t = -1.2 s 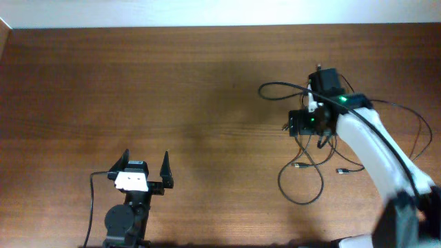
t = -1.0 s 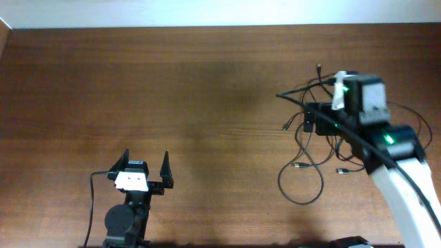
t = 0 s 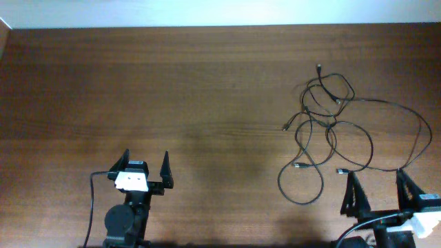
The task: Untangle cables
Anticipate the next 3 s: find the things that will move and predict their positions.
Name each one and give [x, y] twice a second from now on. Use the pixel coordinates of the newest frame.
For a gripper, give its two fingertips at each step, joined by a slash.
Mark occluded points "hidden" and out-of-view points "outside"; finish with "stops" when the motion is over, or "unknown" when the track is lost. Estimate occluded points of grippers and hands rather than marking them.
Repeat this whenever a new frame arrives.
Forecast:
robot's right gripper: [352, 169]/[397, 168] [331, 142]/[370, 138] [312, 150]/[348, 148] stops

